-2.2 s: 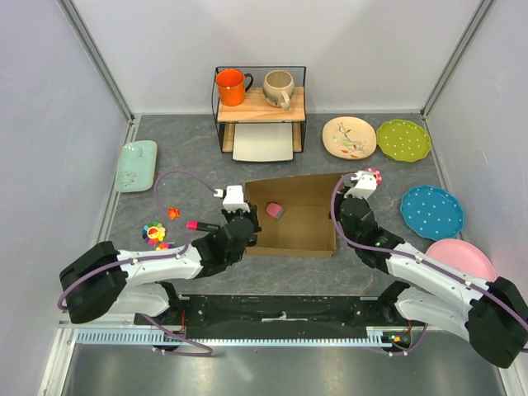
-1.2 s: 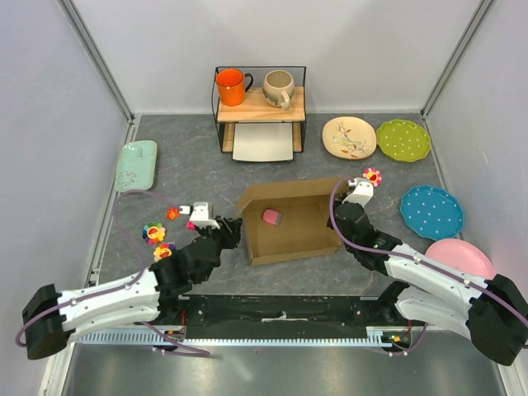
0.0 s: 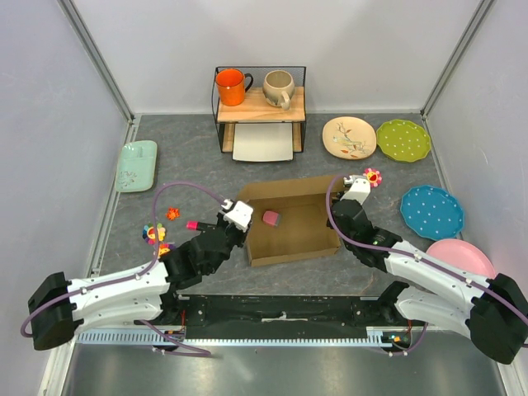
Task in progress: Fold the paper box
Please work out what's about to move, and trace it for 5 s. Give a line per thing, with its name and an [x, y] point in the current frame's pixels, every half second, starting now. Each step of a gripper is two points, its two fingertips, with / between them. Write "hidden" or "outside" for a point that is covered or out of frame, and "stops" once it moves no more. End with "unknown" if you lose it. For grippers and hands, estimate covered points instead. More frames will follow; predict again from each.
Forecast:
brown cardboard box: [292, 220] [296, 216] [305, 215] [305, 215] [303, 213] [303, 212] [304, 212] [303, 211] [300, 213] [299, 219] [300, 220]
pink eraser: [271, 218] [280, 216] [289, 215] [288, 214] [287, 212] [286, 213] [288, 216] [291, 217] [289, 219] stops
robot's left gripper: [243, 210]/[251, 215] [250, 204]/[250, 204] [258, 198]/[258, 198] [258, 198]/[258, 198] [254, 196]/[254, 196] [257, 195]/[257, 195] [260, 196]/[260, 196] [261, 196]/[261, 196] [252, 205]/[252, 205] stops
robot's right gripper: [331, 207]/[331, 207] [335, 208]/[335, 208] [332, 208]/[348, 209] [340, 198]/[356, 199] [348, 192]/[354, 193] [347, 191]/[347, 191] [346, 193]/[346, 193] [346, 196]/[346, 196] [336, 202]/[338, 203] [336, 207]/[355, 207] [360, 187]/[380, 185]

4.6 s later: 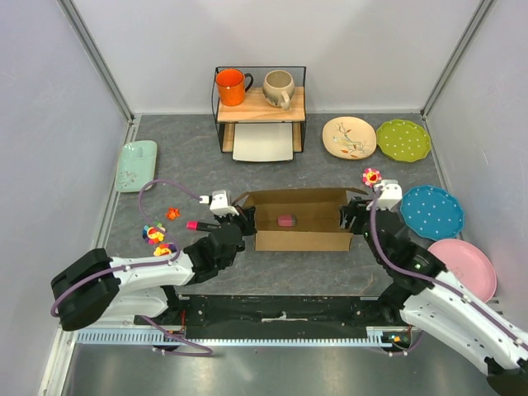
brown cardboard box: [300, 219] [300, 220] [298, 236] [295, 239] [293, 243] [292, 247] [296, 252] [289, 249] [282, 242] [283, 230] [286, 224]
robot's left gripper: [253, 207]/[253, 207] [253, 209]/[253, 209] [253, 222]/[255, 222] [235, 232]/[238, 233] [216, 209]/[228, 208] [249, 201]/[259, 202] [262, 229]/[269, 230] [247, 230]/[255, 229] [238, 230]/[246, 229] [242, 215]/[252, 212] [229, 210]/[243, 206]
robot's right gripper: [340, 205]/[360, 205] [350, 171]/[372, 169] [305, 204]/[323, 199] [308, 221]/[325, 217] [303, 229]/[317, 224] [304, 232]/[318, 227] [308, 229]/[324, 225] [328, 228]/[352, 233] [316, 241]/[331, 246] [324, 215]/[335, 219] [325, 209]/[339, 213]

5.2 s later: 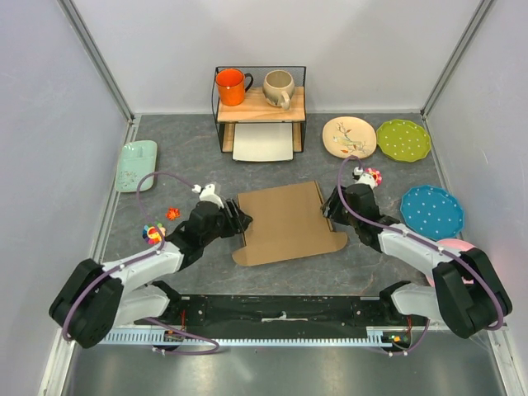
brown cardboard box: [286, 224] [289, 221] [290, 218] [292, 217] [292, 212] [292, 212] [292, 217] stops
robot's left gripper: [237, 221]/[251, 218] [248, 218]/[248, 218] [241, 214]/[251, 210] [244, 220]/[253, 217] [253, 210]/[256, 209] [251, 212]/[254, 211] [248, 221]/[256, 219] [249, 220]/[253, 219] [236, 215]/[242, 213] [234, 224]/[234, 224] [243, 224]/[243, 224]
robot's right gripper: [323, 207]/[337, 211] [325, 208]/[332, 210] [326, 215]/[342, 221] [325, 216]/[335, 219] [328, 210]/[332, 211] [322, 210]/[334, 212] [321, 221]/[335, 223] [323, 220]/[337, 223] [341, 204]/[358, 209] [348, 225]/[348, 225] [339, 223]/[339, 223]

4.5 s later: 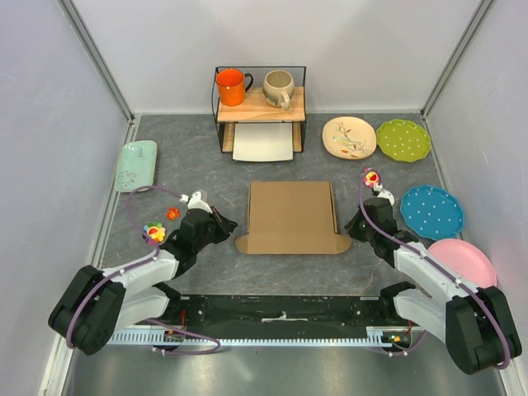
robot's left gripper: [236, 223]/[236, 223] [244, 224]/[244, 224] [245, 227]/[245, 227] [245, 225]/[245, 225] [242, 216]/[242, 216] [242, 210]/[242, 210] [243, 207]/[243, 207] [239, 216]/[239, 216] [209, 207]/[216, 203] [196, 206]/[207, 201] [197, 206]/[210, 201]
robot's right gripper: [347, 226]/[347, 226] [339, 224]/[339, 224] [336, 226]/[336, 226] [338, 224]/[338, 224] [340, 208]/[340, 208] [339, 204]/[339, 204] [342, 202]/[342, 202] [341, 204]/[344, 205] [370, 177]/[383, 182] [342, 188]/[361, 187] [335, 188]/[349, 187]

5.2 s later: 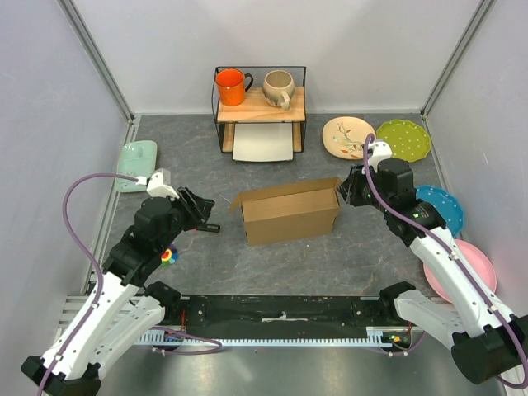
robot's left gripper: [202, 205]/[212, 201] [214, 201]/[225, 200] [228, 197]/[237, 199] [234, 200]/[236, 201] [236, 197]/[236, 197] [236, 194]/[236, 194] [239, 197]/[239, 197] [239, 196]/[239, 196] [237, 196]/[241, 197] [231, 196]/[236, 197] [236, 199]/[237, 199]

